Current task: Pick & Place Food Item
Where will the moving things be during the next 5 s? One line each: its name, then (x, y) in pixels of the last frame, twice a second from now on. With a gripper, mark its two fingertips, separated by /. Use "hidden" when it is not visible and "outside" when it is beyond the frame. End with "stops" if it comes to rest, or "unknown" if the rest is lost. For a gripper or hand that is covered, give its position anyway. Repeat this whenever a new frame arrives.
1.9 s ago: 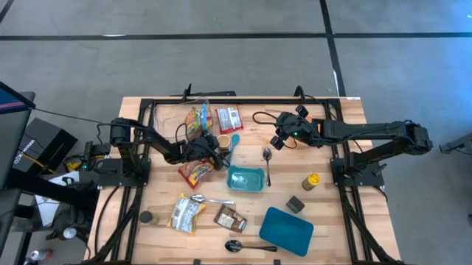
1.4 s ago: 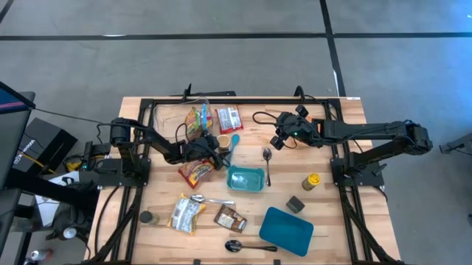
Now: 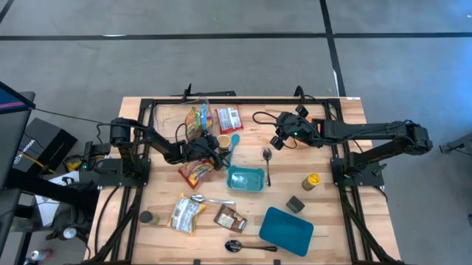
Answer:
spice jar with tan lid: (224, 145) (224, 145) (221, 143) (217, 141) (220, 139) (226, 140) (231, 142) (235, 145) stops
robot's left gripper: (225, 142)/(230, 152) (226, 142)/(231, 152) (225, 140)/(230, 151) (224, 137)/(228, 149) (227, 136)/(230, 148) (233, 137)/(235, 149) (240, 140)/(242, 152) (239, 142)/(241, 154) stops
robot's right gripper: (273, 123)/(277, 119) (273, 123)/(277, 119) (273, 123)/(277, 119) (272, 123)/(276, 118) (271, 122)/(275, 117) (268, 127)/(271, 122) (260, 140)/(261, 135) (257, 147)/(258, 142) (256, 150)/(257, 143) (253, 152)/(255, 138) (244, 153)/(246, 137)

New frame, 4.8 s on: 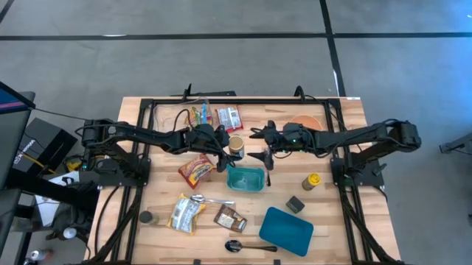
robot's left gripper: (241, 144)/(242, 157) (240, 145)/(242, 157) (240, 145)/(242, 157) (240, 145)/(242, 157) (242, 144)/(243, 157) (248, 146)/(249, 159) stops

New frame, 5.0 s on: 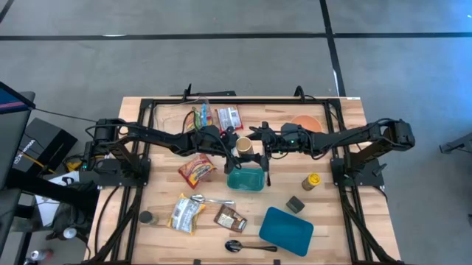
spice jar with tan lid: (244, 149) (244, 149) (244, 149) (244, 149) (244, 149) (244, 149) (244, 149) (249, 150) (257, 150) (263, 165) (270, 181)
robot's right gripper: (241, 155)/(242, 139) (237, 156)/(238, 141) (238, 155)/(239, 141) (238, 155)/(239, 141) (238, 154)/(239, 142) (238, 154)/(239, 142) (238, 155)/(239, 142) (240, 154)/(241, 141) (251, 156)/(252, 143) (262, 177)/(259, 162) (270, 196)/(264, 181)

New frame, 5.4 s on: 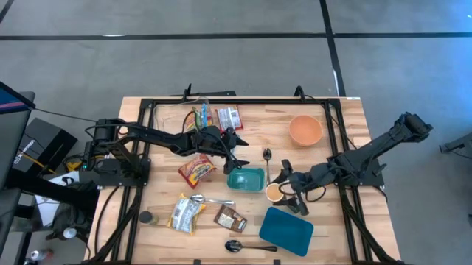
spice jar with tan lid: (274, 193) (282, 204) (287, 211) (287, 212) (286, 213) (289, 220) (294, 227) (293, 231) (291, 234) (288, 233) (286, 227)
robot's right gripper: (273, 205)/(268, 188) (280, 215)/(275, 198) (287, 223)/(282, 206) (285, 225)/(281, 207) (284, 223)/(280, 206) (289, 232)/(282, 214) (296, 240)/(288, 222) (294, 244)/(287, 226) (290, 246)/(284, 229) (286, 245)/(281, 227) (283, 236)/(280, 218)

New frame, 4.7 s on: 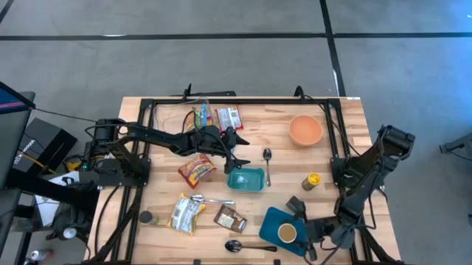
spice jar with tan lid: (286, 232) (285, 224) (280, 225) (277, 226) (275, 226) stops
robot's right gripper: (283, 242)/(280, 225) (282, 235)/(279, 218) (276, 235)/(273, 218) (272, 236)/(270, 219) (271, 236)/(269, 220) (270, 237)/(268, 221) stops

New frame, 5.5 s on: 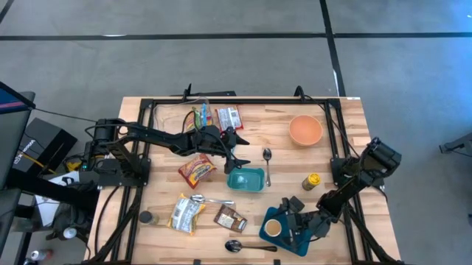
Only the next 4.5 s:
robot's right gripper: (269, 238)/(266, 218) (277, 237)/(274, 216) (285, 233)/(281, 211) (289, 225)/(286, 205) (289, 218)/(287, 199) (288, 214)/(288, 197) (290, 208)/(294, 193) (293, 205)/(299, 193) stops

